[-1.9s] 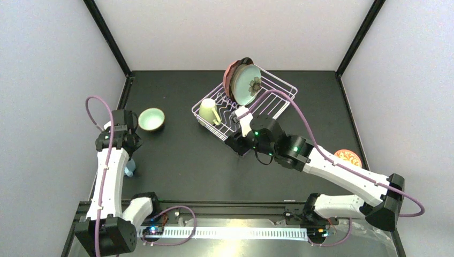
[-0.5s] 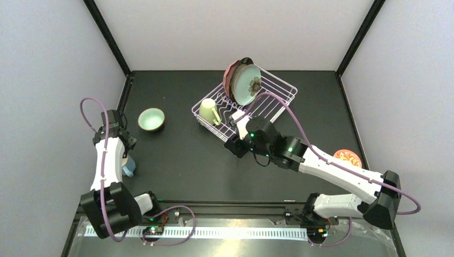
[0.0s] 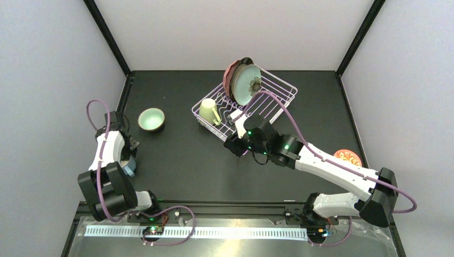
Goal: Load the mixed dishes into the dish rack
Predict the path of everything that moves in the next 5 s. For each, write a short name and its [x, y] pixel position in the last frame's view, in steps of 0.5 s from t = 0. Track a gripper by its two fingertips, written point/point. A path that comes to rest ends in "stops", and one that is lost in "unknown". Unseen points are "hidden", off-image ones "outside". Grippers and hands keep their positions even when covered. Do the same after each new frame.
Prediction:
light blue mug: [127, 165] [128, 166] [135, 155] [147, 127] [154, 115] [160, 120] [162, 121] [161, 117] [159, 111] [161, 106] [163, 106]
left gripper: [133, 159]/[127, 163] [131, 160]/[128, 163] [136, 148]/[133, 150] [147, 117]/[145, 121] [153, 106]/[151, 110] [157, 112]/[155, 116] [160, 114]/[157, 117] [158, 110]/[156, 114] [158, 105]/[156, 109] [162, 101]/[160, 104] [167, 102]/[163, 107]
right gripper: [224, 144]/[227, 147] [224, 144]/[227, 147] [221, 139]/[223, 142] [212, 138]/[213, 141] [195, 140]/[194, 143] [185, 130]/[183, 136] [177, 125]/[175, 131] [168, 125]/[166, 132] [161, 124]/[160, 133] [160, 120]/[161, 129] [161, 120]/[163, 129]

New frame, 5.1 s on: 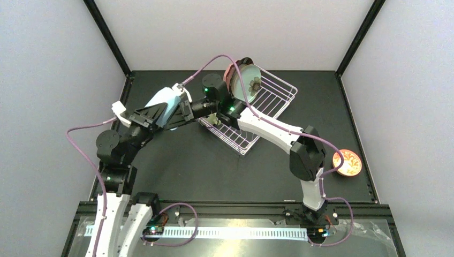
light blue mug: [164, 107] [177, 92] [191, 76] [217, 97] [232, 114] [235, 124] [230, 124] stops
left gripper: [167, 103]/[163, 108] [167, 106]/[168, 109] [166, 109]/[172, 110] [171, 108]/[175, 111] [179, 111]/[177, 114] [180, 111]/[178, 114] [180, 111]/[179, 114] [180, 112]/[179, 114] [180, 112]/[179, 115] stops
right gripper: [162, 121]/[164, 129] [174, 105]/[177, 114] [187, 89]/[191, 97] [219, 107]/[223, 114] [233, 121]/[238, 127] [235, 128]/[240, 135] [231, 128]/[237, 136] stops

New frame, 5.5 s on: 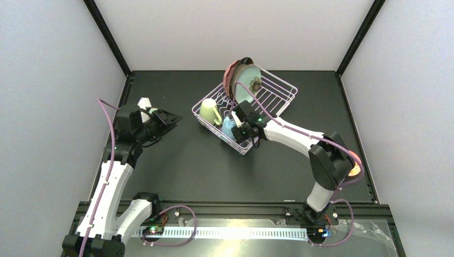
left gripper: [183, 116]/[182, 119] [178, 119]/[177, 122] [171, 122]/[171, 125] [162, 121]/[163, 126] [162, 116]/[159, 122] [163, 115]/[159, 120] [165, 117]/[159, 120] [165, 118]/[160, 120] [164, 118]/[159, 120] [162, 118]/[159, 119] [162, 107]/[160, 109]
right gripper: [232, 129]/[238, 139] [234, 123]/[241, 133] [237, 116]/[244, 126] [240, 111]/[247, 123] [244, 113]/[251, 125] [244, 115]/[252, 127] [243, 115]/[250, 127] [242, 115]/[249, 127] [242, 115]/[249, 126] stops

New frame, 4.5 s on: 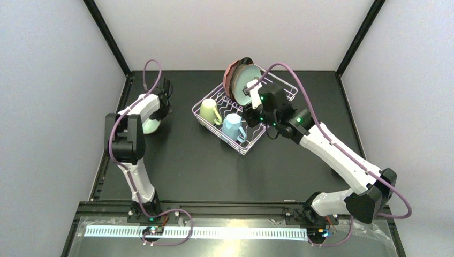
pale green bowl: [149, 122] [150, 115] [167, 102] [182, 95] [191, 93] [203, 92] [212, 91] [221, 90] [228, 89] stops
left gripper: [162, 118]/[159, 119] [162, 107]/[160, 109] [172, 93]/[170, 95] [182, 85]/[180, 88] [188, 82]/[186, 85] [198, 79]/[197, 82] [208, 78]/[207, 81] [217, 77]/[216, 80] [225, 77]/[224, 80] stops
right gripper: [243, 114]/[250, 126] [245, 113]/[251, 124] [244, 111]/[250, 123] [239, 109]/[246, 119] [237, 106]/[243, 115] [236, 101]/[243, 109] [232, 99]/[239, 106] [229, 97]/[236, 103] [226, 95]/[233, 100] stops

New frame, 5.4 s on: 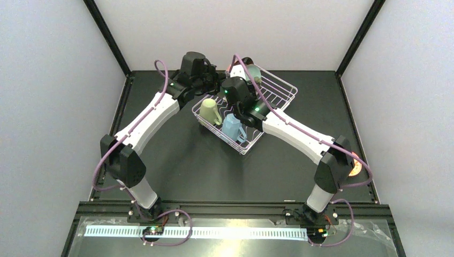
pale green bowl: [228, 87] [231, 90] [236, 90] [248, 79] [245, 67] [240, 71] [238, 70] [236, 67] [234, 68] [231, 71] [229, 73]
left gripper: [226, 75]/[225, 80] [231, 76]/[228, 82] [236, 75]/[232, 82] [228, 73]/[226, 80] [221, 74]/[219, 80] [224, 69]/[221, 74] [226, 67]/[223, 72] [227, 68]/[225, 73] [225, 70]/[223, 75] [224, 73]/[221, 77] [222, 75]/[219, 80]
right gripper: [228, 94]/[232, 97] [233, 96]/[236, 99] [240, 94]/[243, 97] [253, 81]/[255, 84] [251, 69]/[254, 72] [246, 71]/[249, 74] [243, 69]/[245, 72] [242, 66]/[245, 69] [242, 66]/[245, 70] [243, 66]/[246, 72] [243, 67]/[247, 73]

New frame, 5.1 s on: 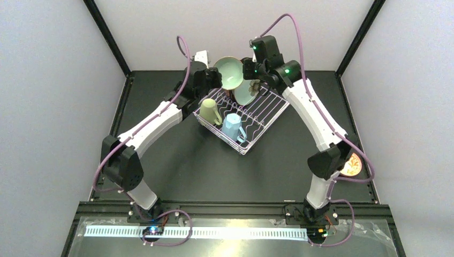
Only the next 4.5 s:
pale green bowl: [228, 73] [247, 70] [257, 72] [255, 82] [252, 91] stops
left gripper: [221, 76]/[219, 80] [243, 70]/[241, 75] [254, 71]/[253, 76] [249, 80]/[249, 86] [243, 90]/[246, 95] [241, 92]/[245, 97] stops
right gripper: [243, 67]/[247, 74] [264, 87]/[267, 96] [280, 101]/[282, 113] [287, 108]/[291, 123] [295, 114]/[300, 134] [294, 118]/[299, 138] [292, 120]/[298, 141] [292, 122]/[298, 144] stops

